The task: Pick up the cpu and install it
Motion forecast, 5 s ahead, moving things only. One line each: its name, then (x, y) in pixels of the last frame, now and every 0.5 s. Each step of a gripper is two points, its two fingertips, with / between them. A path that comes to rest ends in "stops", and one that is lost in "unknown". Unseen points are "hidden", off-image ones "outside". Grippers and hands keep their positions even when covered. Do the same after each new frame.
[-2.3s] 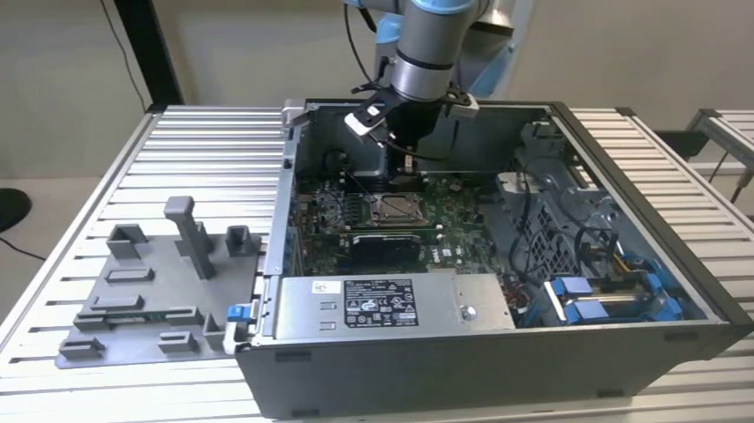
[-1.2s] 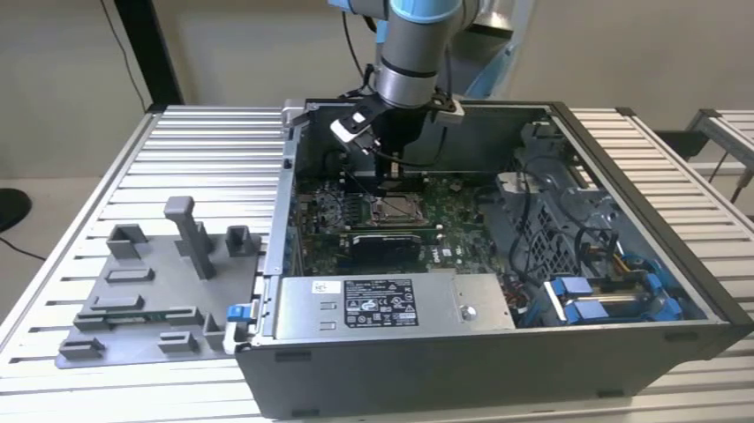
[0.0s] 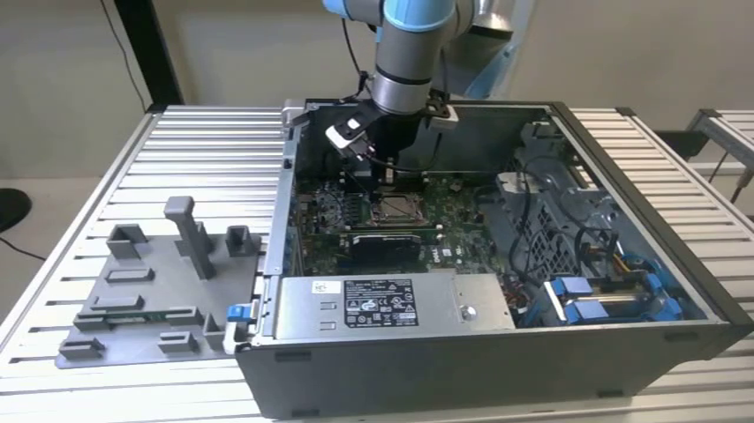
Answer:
gripper: (374, 199)/(374, 199) (373, 201)/(373, 201) (373, 202)/(373, 202) (372, 200)/(372, 200) (372, 193)/(372, 193) (372, 186)/(372, 186) (367, 183)/(367, 183) (363, 184)/(363, 184) (360, 187)/(360, 187) (358, 191)/(358, 191) (356, 194)/(356, 194)

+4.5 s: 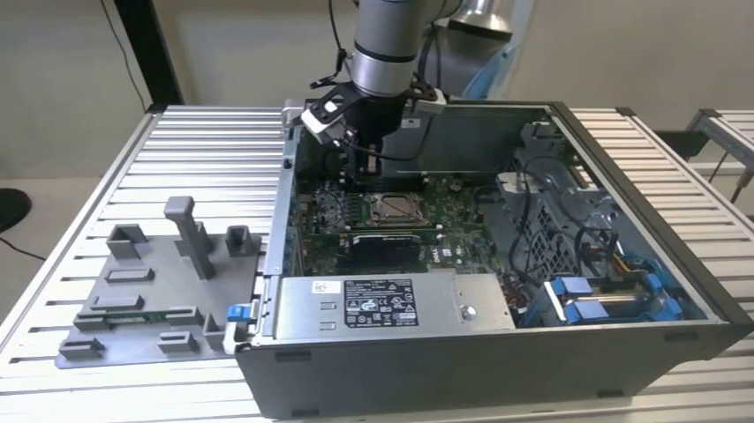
gripper: (358, 191)/(358, 191) (356, 194)/(356, 194) (356, 188)/(356, 188) (353, 184)/(353, 184) (349, 181)/(349, 181) (346, 182)/(346, 182) stops

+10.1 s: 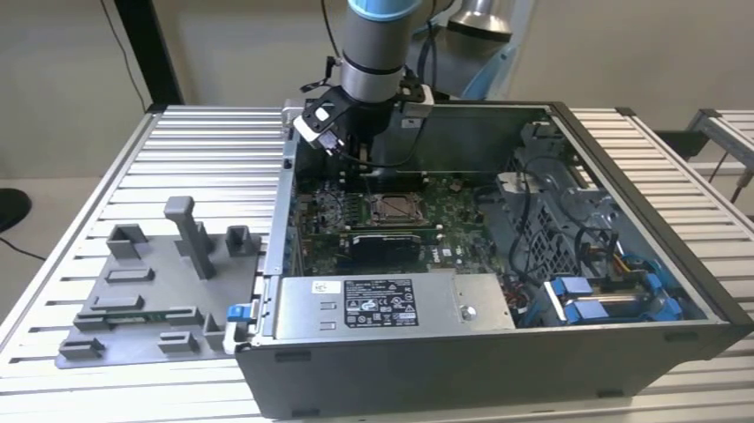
gripper: (351, 177)/(351, 177) (353, 177)/(353, 177) (358, 176)/(358, 176) stops

